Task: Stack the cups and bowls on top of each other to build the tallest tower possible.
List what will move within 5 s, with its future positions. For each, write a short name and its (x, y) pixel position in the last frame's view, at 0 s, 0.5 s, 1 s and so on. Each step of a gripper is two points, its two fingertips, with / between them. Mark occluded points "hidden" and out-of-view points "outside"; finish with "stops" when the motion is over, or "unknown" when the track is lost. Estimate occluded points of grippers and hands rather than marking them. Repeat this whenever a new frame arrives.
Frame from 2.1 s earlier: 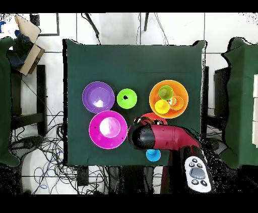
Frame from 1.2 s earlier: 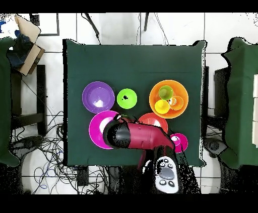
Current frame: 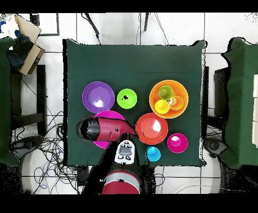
large magenta bowl: (110, 130) (109, 130) (109, 130) (113, 129) stops
gripper: (101, 121)/(108, 124) (109, 121)/(115, 125) (118, 119)/(124, 123) (119, 121)/(125, 125) (120, 121)/(125, 125) (120, 120)/(125, 124) (118, 117)/(124, 121) (118, 117)/(124, 122) (126, 111)/(133, 115) (135, 104)/(141, 108) (142, 101)/(149, 105)

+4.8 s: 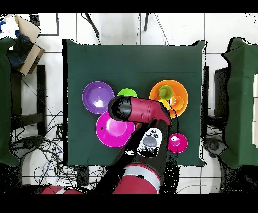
red bowl: (152, 129) (152, 129) (152, 129) (152, 129) (152, 129) (152, 129) (152, 129) (153, 130) (156, 132) (160, 136) (161, 138)
small pink bowl: (177, 143) (177, 143) (177, 143) (177, 143) (177, 143) (177, 143) (177, 143) (177, 143) (179, 144) (182, 148) (184, 149)
blue cup: hidden hidden hidden hidden (153, 154) (153, 154) (153, 154) hidden hidden (148, 162) hidden
gripper: (139, 102)/(146, 106) (143, 100)/(150, 104) (144, 108)/(151, 112) (143, 116)/(149, 120) (141, 116)/(147, 121) (138, 117)/(144, 121) (136, 119)/(141, 124) (138, 126)/(144, 130) (140, 132)/(146, 136) (145, 132)/(146, 133) (146, 131)/(148, 132)

